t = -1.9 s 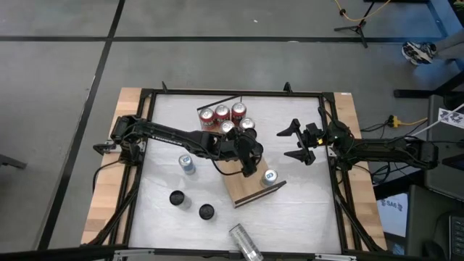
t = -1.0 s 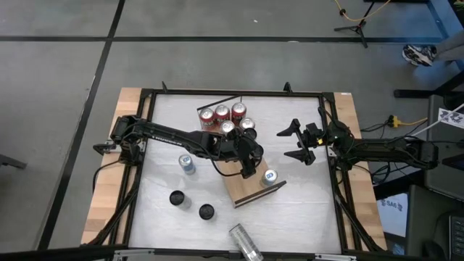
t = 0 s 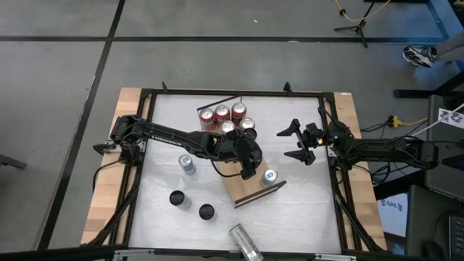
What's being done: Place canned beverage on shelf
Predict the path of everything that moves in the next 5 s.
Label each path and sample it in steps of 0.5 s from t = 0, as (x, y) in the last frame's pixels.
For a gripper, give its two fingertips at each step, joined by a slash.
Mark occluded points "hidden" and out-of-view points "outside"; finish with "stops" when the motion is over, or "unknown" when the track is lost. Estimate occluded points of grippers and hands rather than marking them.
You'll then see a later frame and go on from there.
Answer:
robot's left gripper: (253, 147)/(259, 162) (255, 146)/(262, 163) (258, 143)/(265, 160) (245, 127)/(253, 143) (239, 124)/(246, 142) (230, 126)/(241, 141) (230, 127)/(241, 141) (227, 130)/(239, 143) (228, 131)/(239, 144) (231, 133)/(238, 142) (234, 136)/(240, 146)

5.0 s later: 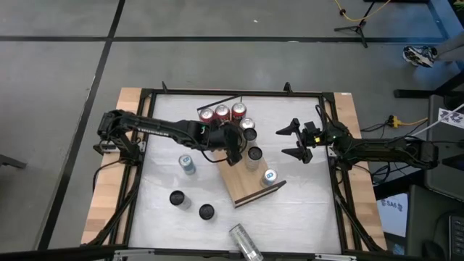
robot's left gripper: (234, 136)/(240, 146) (236, 137)/(241, 147) (236, 135)/(241, 148) (235, 135)/(240, 148) (234, 133)/(241, 149) (234, 132)/(241, 148) (232, 130)/(239, 146) (232, 130)/(239, 146) (241, 132)/(248, 149) (245, 154)/(249, 174) (219, 158)/(229, 173)

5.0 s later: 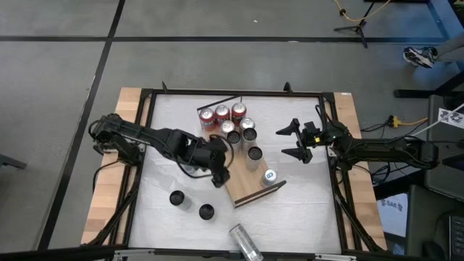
light blue can: (187, 165) (187, 165) hidden hidden hidden hidden hidden (217, 168) (237, 176) (247, 180) (246, 178)
robot's left gripper: (219, 158)/(229, 173) (185, 151)/(200, 161) (180, 155)/(194, 165) (177, 156)/(192, 167) (180, 158)/(193, 169) (182, 160)/(192, 167) (190, 161)/(198, 169) (208, 159)/(215, 167) (227, 164)/(233, 174) (235, 167)/(241, 177) (234, 166)/(239, 176)

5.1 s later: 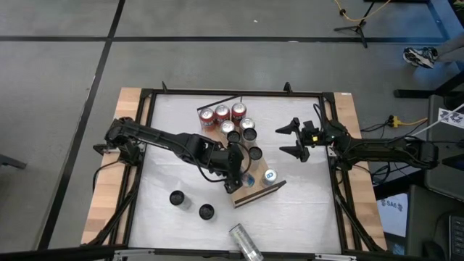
light blue can: (245, 178) hidden hidden hidden hidden hidden hidden (228, 170) stops
robot's left gripper: (235, 167)/(240, 177) (225, 166)/(231, 177) (224, 165)/(229, 175) (225, 161)/(231, 174) (226, 160)/(233, 173) (228, 159)/(235, 171) (228, 153)/(236, 165) (210, 140)/(218, 152) (197, 138)/(204, 150) (196, 144)/(202, 155) (199, 147)/(204, 157)
robot's right gripper: (280, 147)/(276, 131) (279, 147)/(276, 131) (279, 147)/(276, 131) (279, 147)/(276, 131) (279, 147)/(276, 131) (279, 147)/(276, 131) (279, 147)/(275, 132) (281, 146)/(275, 131) (266, 153)/(263, 132) (239, 167)/(234, 146) (228, 177)/(223, 156)

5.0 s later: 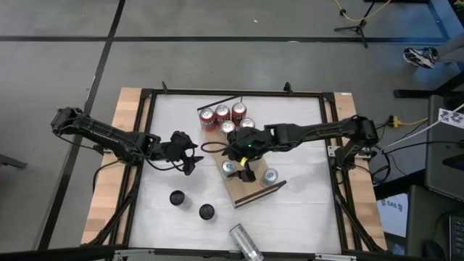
light blue can: (228, 170) (228, 170) (229, 171) (229, 172) (231, 173) (237, 177) (244, 182) (249, 182) (249, 183) stops
robot's right gripper: (228, 177)/(223, 156) (228, 176)/(224, 156) (229, 182)/(224, 161) (229, 179)/(225, 163) (230, 177)/(227, 165) (235, 177)/(232, 165) (243, 186)/(240, 172) (246, 185)/(244, 172) (246, 191)/(244, 178) stops

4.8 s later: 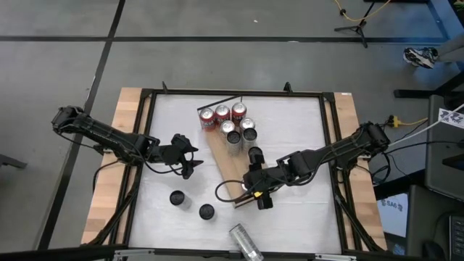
robot's right gripper: (246, 192)/(244, 178) (245, 191)/(243, 177) (246, 192)/(244, 179) (246, 193)/(244, 179) (247, 194)/(244, 181) (247, 197)/(244, 179) (247, 197)/(244, 177) (255, 178)/(253, 157) (257, 162)/(258, 143) (256, 159)/(257, 140) (256, 157)/(257, 138)

